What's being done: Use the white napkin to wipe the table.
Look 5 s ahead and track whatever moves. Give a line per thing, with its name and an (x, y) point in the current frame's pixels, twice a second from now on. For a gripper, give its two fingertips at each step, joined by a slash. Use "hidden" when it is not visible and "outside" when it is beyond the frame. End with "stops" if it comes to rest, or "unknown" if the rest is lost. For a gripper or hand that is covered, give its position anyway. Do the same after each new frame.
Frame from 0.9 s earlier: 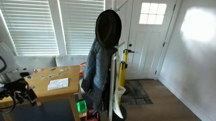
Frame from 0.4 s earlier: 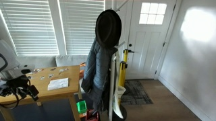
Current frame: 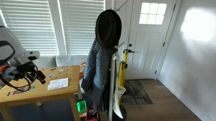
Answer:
white napkin: (58, 84) (58, 84) (58, 84) (58, 84) (58, 83) (56, 83) (55, 82) (42, 78) (31, 82) (26, 85) (19, 88)
gripper: (44, 83)/(34, 81) (53, 81)/(45, 78) (60, 84)/(52, 81) (61, 85)/(53, 82) (61, 84)/(54, 82) (61, 84)/(57, 83) (56, 83)/(55, 83) (40, 77)/(40, 77) (31, 80)/(31, 80) (25, 86)/(25, 86) (20, 88)/(20, 88)

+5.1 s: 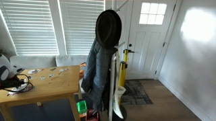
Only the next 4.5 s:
white napkin: (19, 89) (8, 92) (19, 89) (17, 85) (15, 80) (19, 74) (30, 76) (43, 76) (56, 77) (53, 79)
gripper: (18, 88)/(18, 88) (6, 91)/(6, 91) (19, 89)/(18, 89) (20, 86)/(20, 86) (12, 78)/(12, 78) (15, 73)/(15, 73) (31, 74)/(31, 74) (51, 76)/(51, 76) (57, 77)/(56, 77) (51, 78)/(44, 79)

